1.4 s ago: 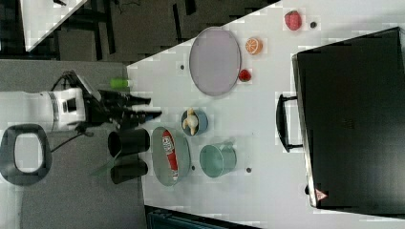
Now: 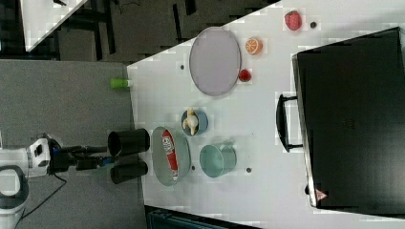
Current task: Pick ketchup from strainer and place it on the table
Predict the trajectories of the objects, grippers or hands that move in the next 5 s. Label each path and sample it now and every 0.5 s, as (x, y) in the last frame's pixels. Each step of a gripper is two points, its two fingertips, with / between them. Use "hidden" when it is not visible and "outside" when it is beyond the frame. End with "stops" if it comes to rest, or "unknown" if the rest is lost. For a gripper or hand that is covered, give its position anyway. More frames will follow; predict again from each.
red ketchup bottle: (170, 153) (170, 153) (170, 153) (170, 153) (170, 153) (168, 152) (157, 154) (139, 141) (132, 123) (192, 102) (229, 106)
black robot gripper: (111, 162)/(109, 150) (132, 161)/(126, 154) (153, 161)/(144, 158) (170, 158)/(158, 158) (175, 154)/(164, 154) (173, 150)/(166, 150) (163, 154)/(156, 152) (145, 140)/(138, 139) (139, 121)/(132, 120) (201, 102)/(193, 101) (237, 105)/(229, 104)

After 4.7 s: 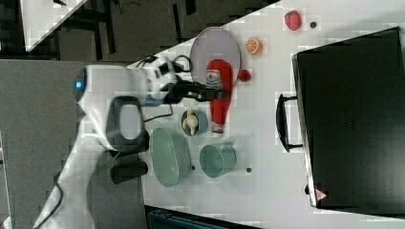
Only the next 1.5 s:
red ketchup bottle: (219, 93) (236, 115) (237, 119) (238, 124)
black robot gripper: (228, 94)/(220, 93) (244, 113)/(236, 112) (244, 116)/(236, 115) (243, 120)/(235, 118)

